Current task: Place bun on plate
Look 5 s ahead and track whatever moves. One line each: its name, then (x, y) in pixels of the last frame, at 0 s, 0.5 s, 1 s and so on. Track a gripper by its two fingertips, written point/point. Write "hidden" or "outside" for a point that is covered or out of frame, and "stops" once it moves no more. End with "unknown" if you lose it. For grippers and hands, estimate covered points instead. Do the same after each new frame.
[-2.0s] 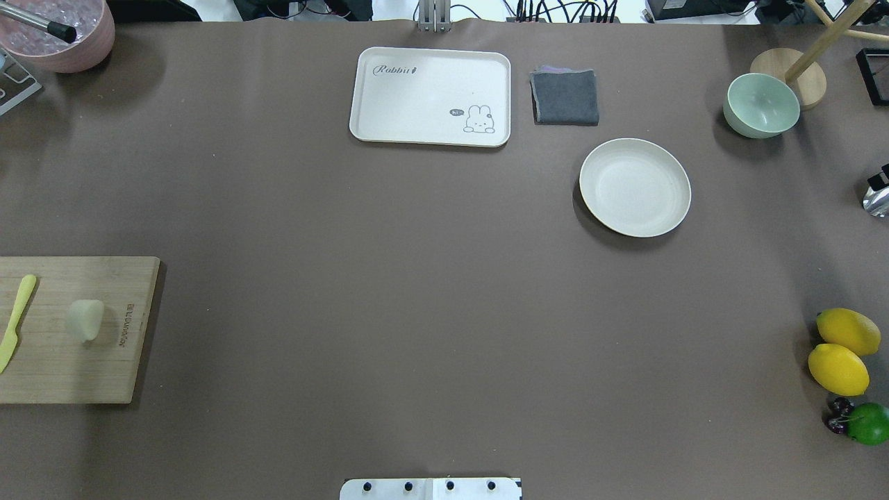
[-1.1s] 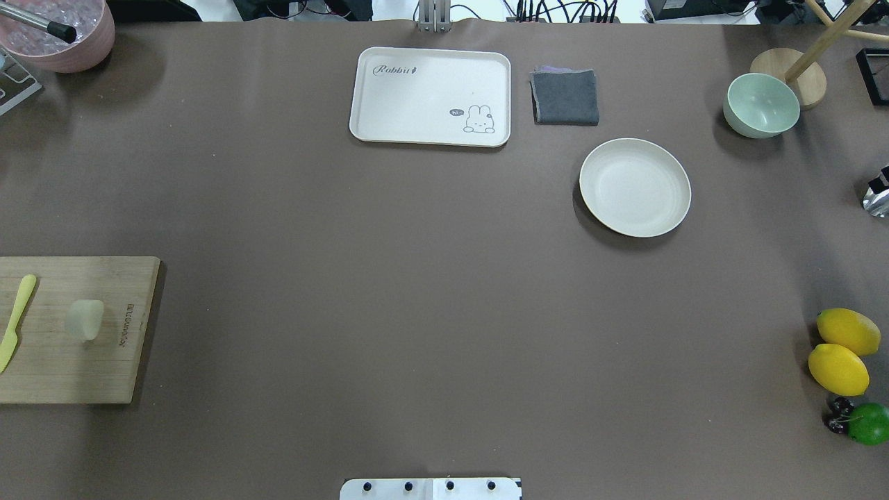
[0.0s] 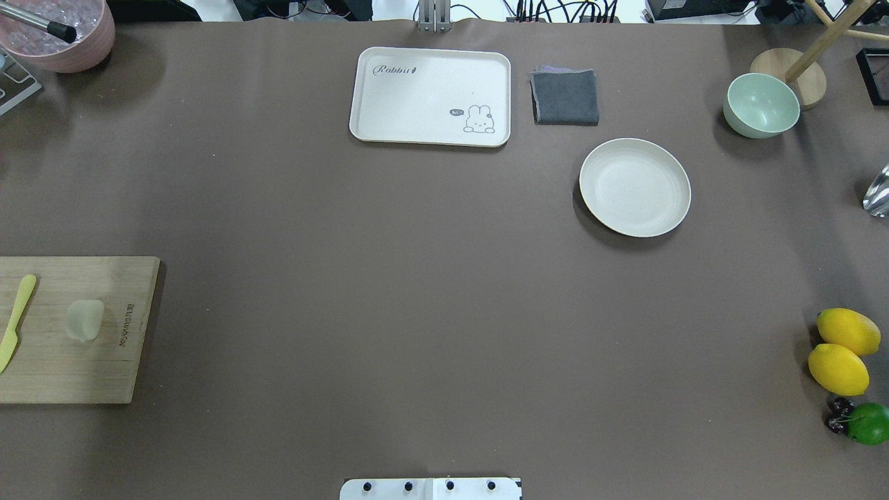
round white plate: (635, 187) (635, 187) (635, 187) (635, 187) (635, 187) (635, 187) (635, 187) (635, 187) (635, 187) (630, 185) (596, 180)
robot's right gripper: outside outside outside (852, 181)/outside (764, 174)/(803, 170) (712, 173)/(746, 172) (690, 187)/(722, 185) (678, 184)/(707, 184) (675, 189)/(698, 190) (680, 192)/(686, 192) (649, 173)/(651, 173)

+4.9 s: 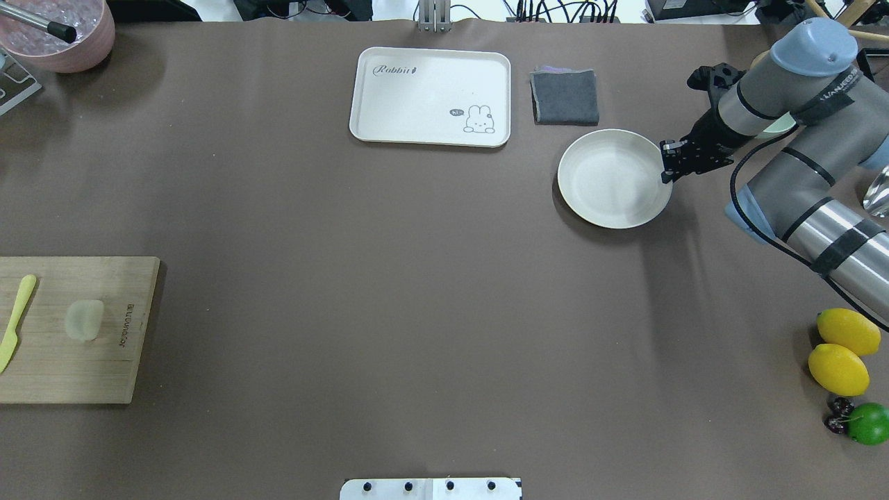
round white plate: (615, 178) (520, 191) (446, 218) (417, 259) (414, 273) (411, 277) stops
pale steamed bun: (85, 319) (85, 319) (85, 319) (85, 319) (85, 319) (85, 319) (85, 319) (88, 317) (117, 302) (232, 259) (336, 248)
robot's left gripper: outside outside/(4, 197) outside/(45, 231) (37, 277)/(89, 270) (62, 301)/(114, 294) (59, 318)/(106, 312) (70, 320)/(99, 317) (79, 318)/(98, 316) (110, 299)/(126, 298) (216, 244)/(232, 241) (342, 245)/(359, 242)
robot's right gripper: (661, 179)/(664, 179) (583, 177)/(585, 178) (491, 233)/(494, 234) (472, 270)/(474, 270) (469, 280)/(472, 281) (461, 284)/(470, 286) (442, 279)/(484, 288) (439, 268)/(488, 280) (467, 227)/(516, 242) (589, 152)/(636, 171) (692, 164)/(740, 175)

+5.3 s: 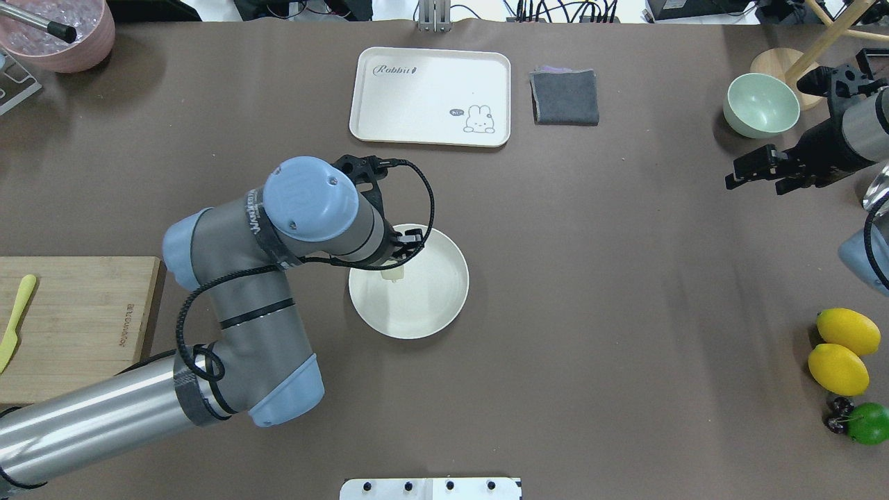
pale steamed bun: (393, 262) (402, 267) (411, 271) (420, 275) stops
robot's left gripper: (383, 259)/(400, 256) (406, 268)/(422, 266) (407, 274)/(428, 271) (381, 261)/(430, 254) (254, 190)/(308, 195) (26, 145)/(80, 160) outside outside outside outside outside
robot's right gripper: (728, 185)/(775, 190) (739, 194)/(786, 194) (739, 194)/(785, 195) (744, 190)/(790, 192) (785, 177)/(833, 177) (869, 172)/outside outside outside outside outside outside

